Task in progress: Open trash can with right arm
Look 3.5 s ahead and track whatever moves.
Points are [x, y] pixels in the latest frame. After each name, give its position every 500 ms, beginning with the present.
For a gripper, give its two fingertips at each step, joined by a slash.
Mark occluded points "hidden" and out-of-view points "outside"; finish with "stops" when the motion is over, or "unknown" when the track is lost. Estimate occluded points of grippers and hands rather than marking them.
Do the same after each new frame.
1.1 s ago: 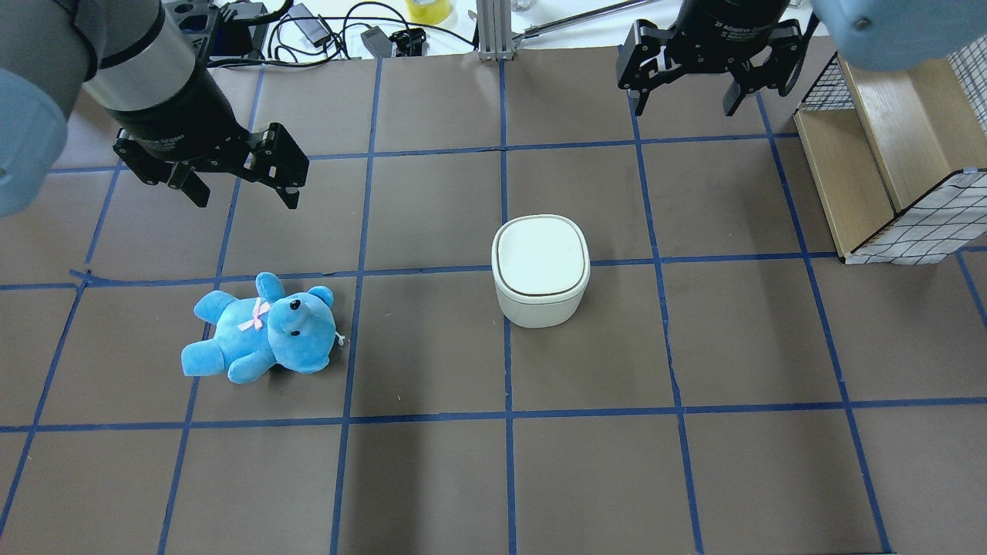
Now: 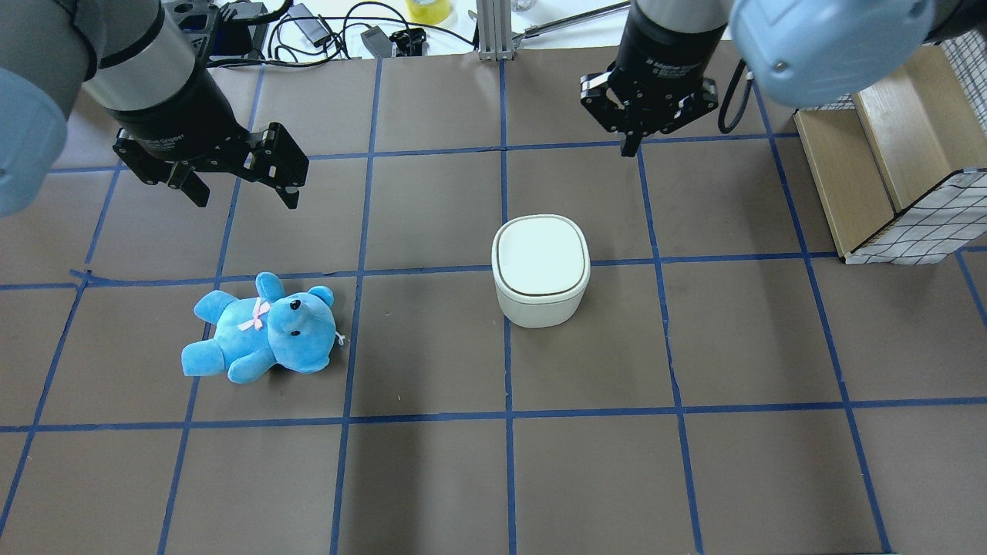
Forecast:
robot's right gripper: [628, 152]/[628, 152] [575, 218]/[575, 218] [571, 254]/[571, 254] [570, 263]/[571, 263] [570, 265]/[571, 265] [570, 266]/[571, 266] [577, 229]/[580, 229] [625, 146]/[684, 147]

